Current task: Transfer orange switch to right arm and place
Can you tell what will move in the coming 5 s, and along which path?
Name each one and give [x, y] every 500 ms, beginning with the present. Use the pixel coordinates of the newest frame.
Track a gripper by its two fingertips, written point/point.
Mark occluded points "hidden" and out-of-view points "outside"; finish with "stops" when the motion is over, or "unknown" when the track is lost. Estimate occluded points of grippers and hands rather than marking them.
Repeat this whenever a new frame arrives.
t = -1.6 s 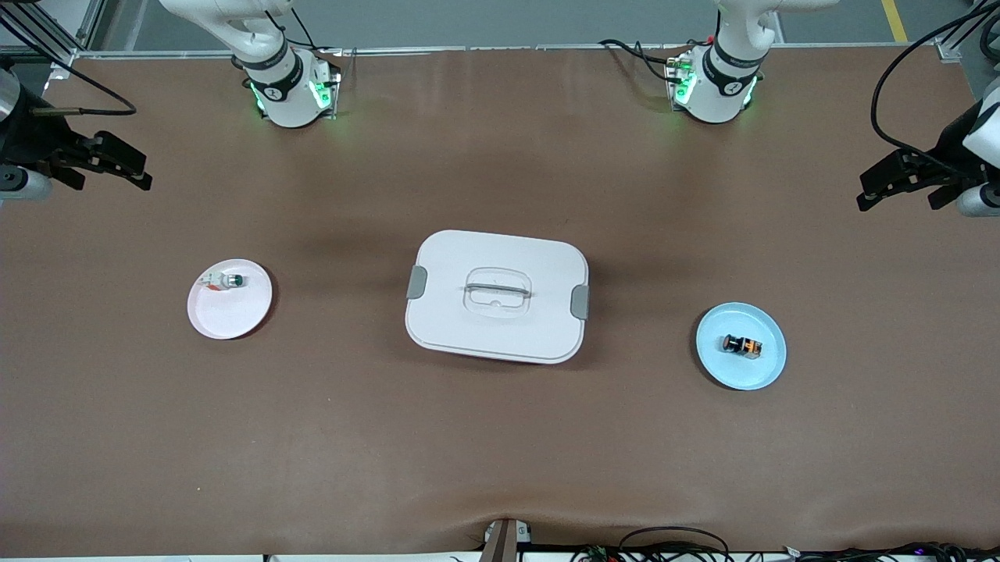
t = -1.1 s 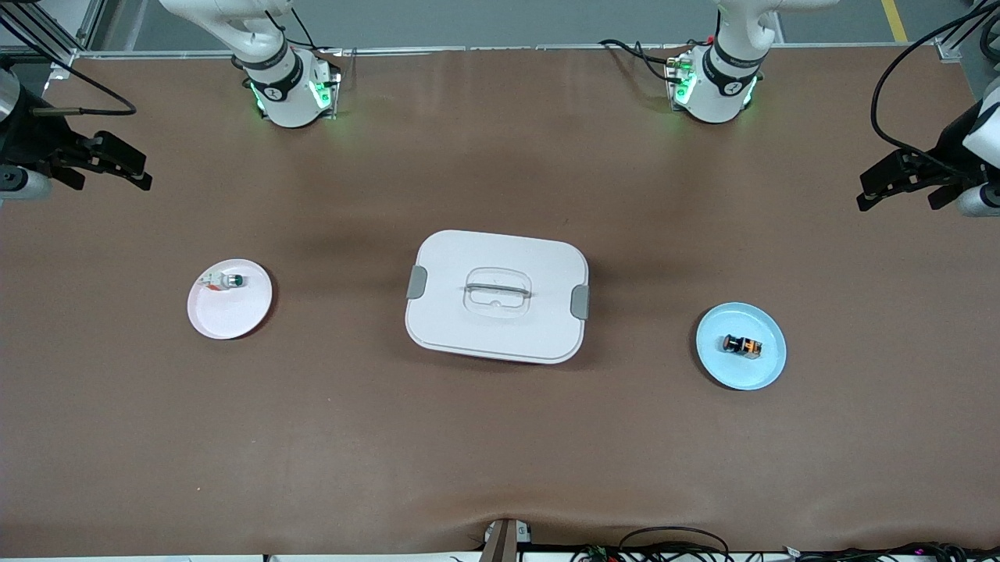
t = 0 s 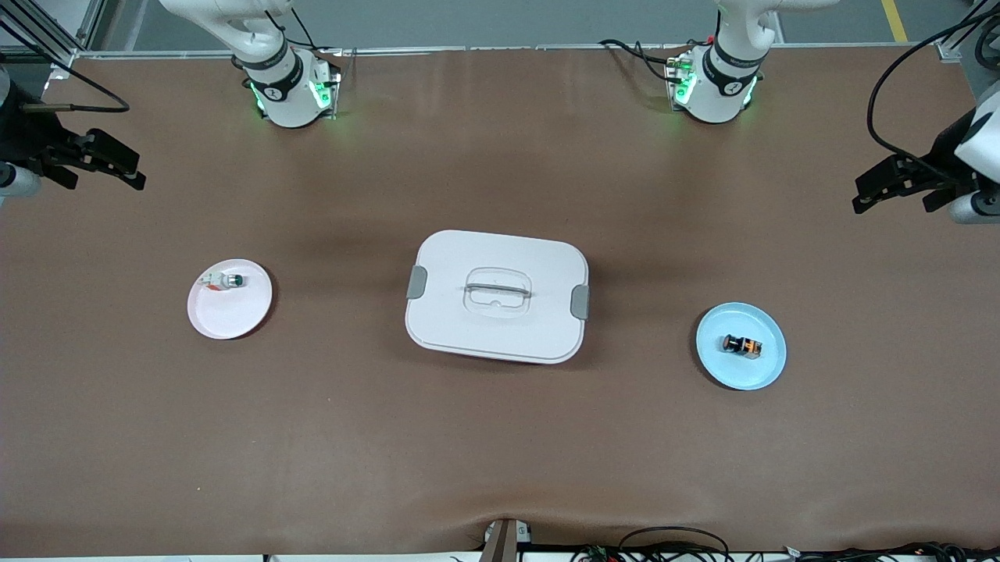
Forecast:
robot's left gripper: [858, 208]/[923, 207] [832, 232]/[892, 232] [814, 257]/[872, 260] [798, 274]/[853, 281] [783, 290]/[835, 301] [767, 312]/[815, 325] [752, 325]/[799, 339] [743, 326]/[788, 341] [733, 320]/[776, 335] [730, 328]/[772, 343] [725, 334]/[766, 348]

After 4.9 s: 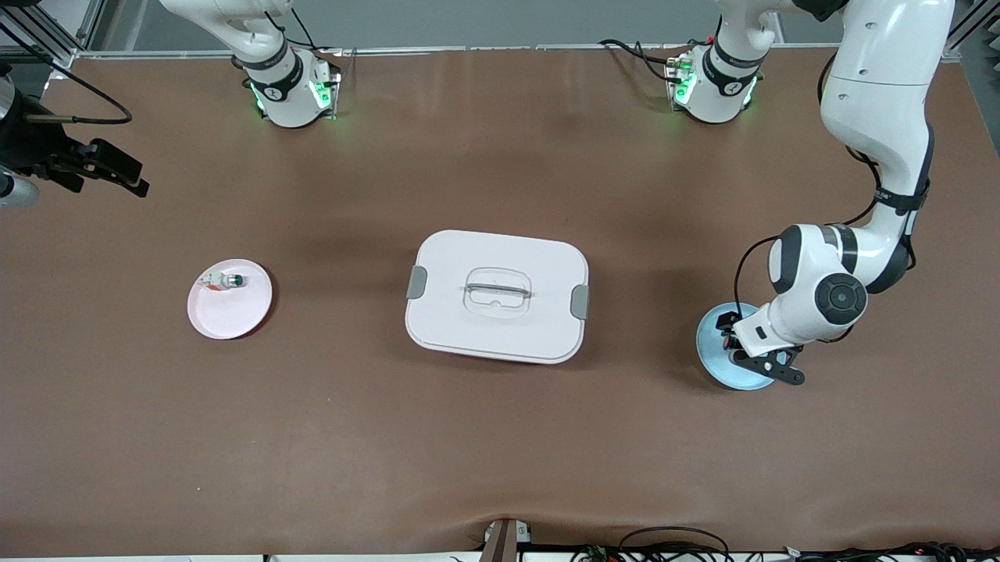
orange and black switch: [742, 347] [742, 347] [742, 347] [742, 347] [742, 346] [744, 342] [742, 334] [744, 319] [750, 298] [718, 262] [686, 226]
robot's left gripper: [726, 333]/[767, 347] [723, 337]/[764, 351] [722, 338]/[763, 352] [726, 341]/[756, 352] [726, 342]/[757, 352] [732, 341]/[764, 350] [729, 334]/[764, 339] [732, 321]/[769, 323] [734, 302]/[773, 299] [719, 258]/[761, 254] [666, 224]/[708, 219]
robot's right gripper: [84, 187]/[144, 191] [83, 187]/[143, 192] [83, 188]/[143, 192] [83, 187]/[143, 192] [80, 187]/[140, 192] [75, 187]/[136, 192] [78, 187]/[140, 191] [83, 187]/[144, 190] [79, 187]/[140, 190] [85, 195]/[145, 199] [111, 218]/[167, 222]

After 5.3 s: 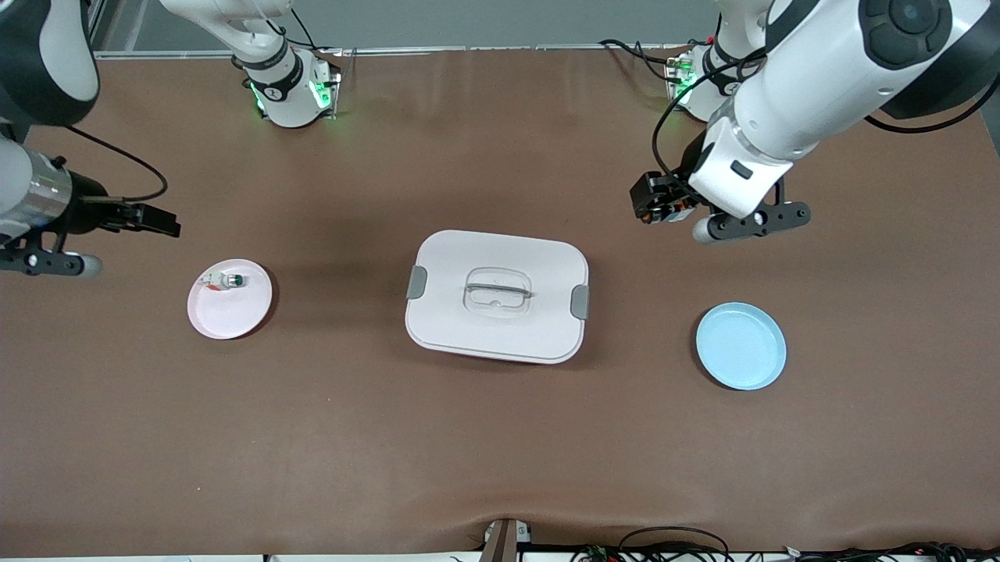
orange and black switch: [666, 203] [626, 217] [587, 232] [553, 247] [527, 245] [509, 244] [492, 245] stops
robot's left gripper: [638, 211]/[680, 205] [599, 221]/[640, 211] [565, 246]/[598, 226] [533, 263]/[553, 232] [521, 276]/[528, 238] [496, 276]/[498, 236] [483, 279]/[484, 240] stops
robot's right gripper: [121, 227]/[176, 231] [145, 241]/[195, 246] [204, 249]/[242, 252] [308, 237]/[339, 230] [413, 218]/[442, 202] [454, 229]/[486, 207] [469, 242]/[500, 221] [460, 248]/[488, 229] [467, 247]/[496, 229] [472, 249]/[501, 230] [482, 256]/[510, 239]

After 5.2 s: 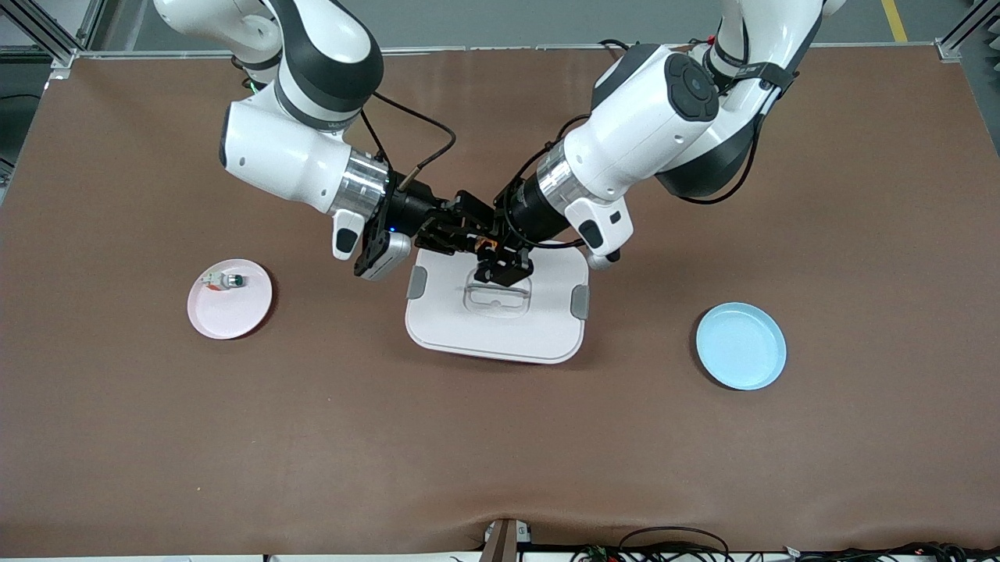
orange and black switch: [486, 247] [486, 247] [485, 248] [474, 261] [423, 278] [348, 285] [280, 292] [256, 295] [240, 292] [222, 292] [225, 298]
robot's left gripper: [479, 277]/[481, 237] [480, 277]/[482, 238] [480, 279]/[482, 237] [485, 286]/[487, 233] [496, 295]/[496, 242] [526, 316]/[526, 264] [574, 315]/[581, 269] [617, 301]/[636, 263] [658, 300]/[690, 275] [695, 304]/[737, 292] [725, 310]/[773, 301]
robot's right gripper: [491, 252]/[512, 239] [495, 251]/[509, 242] [495, 251]/[509, 242] [485, 256]/[501, 247] [410, 271]/[426, 258] [317, 293]/[330, 275] [263, 299]/[271, 279] [244, 306]/[250, 287] [226, 303]/[232, 285] [207, 301]/[215, 284] [212, 306]/[220, 290]

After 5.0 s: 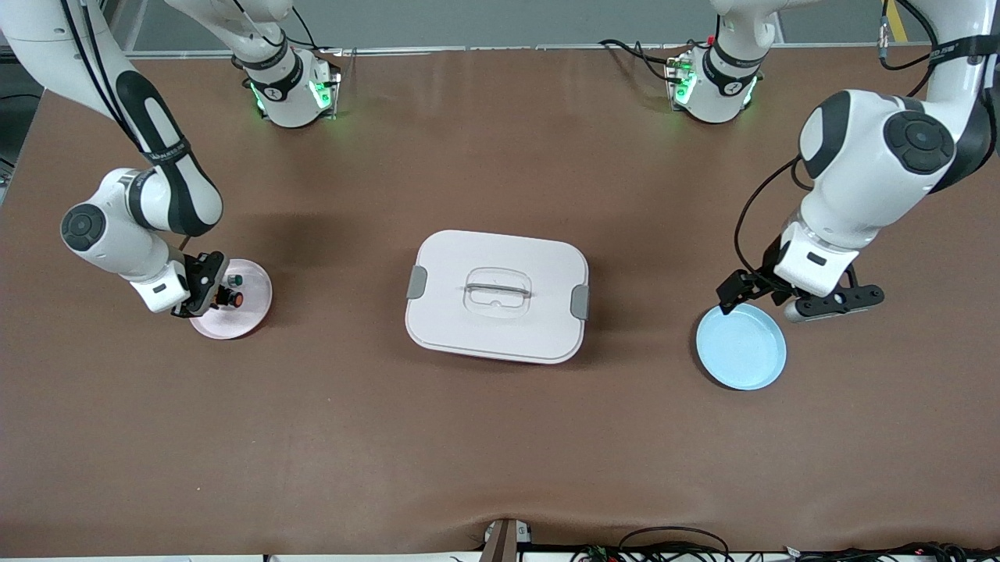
robot's left gripper: [726, 309]/[775, 301] [785, 298]/[839, 292] [819, 277]/[878, 271] [840, 248]/[904, 241] [851, 235]/[912, 228] [861, 236]/[923, 233] stops
robot's right gripper: [212, 306]/[220, 290] [220, 307]/[227, 291] [221, 308]/[228, 292] [223, 311]/[230, 294] [226, 311]/[232, 295] [214, 326]/[229, 289] [206, 318]/[222, 280] [183, 297]/[209, 262] [166, 273]/[202, 248] [156, 251]/[203, 238] [132, 230]/[185, 235]

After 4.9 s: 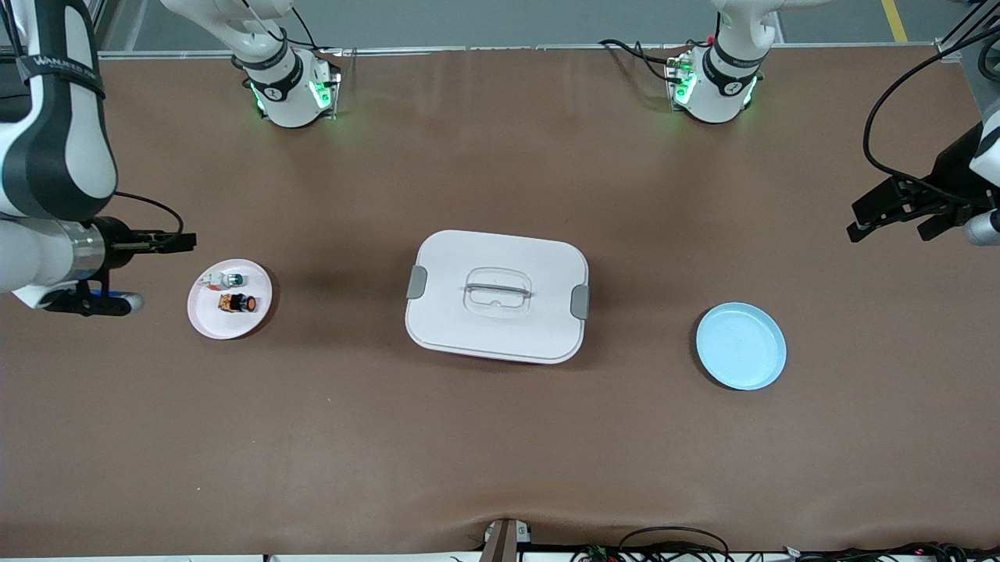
robot's right gripper: [140, 235]/[192, 238] [121, 228]/[175, 234] [123, 229]/[178, 232] [106, 224]/[163, 224] [102, 213]/[159, 211] [102, 202]/[159, 202] [92, 209]/[149, 209] [94, 205]/[151, 206] [90, 198]/[147, 199] [85, 190]/[143, 191] [83, 192]/[141, 193]

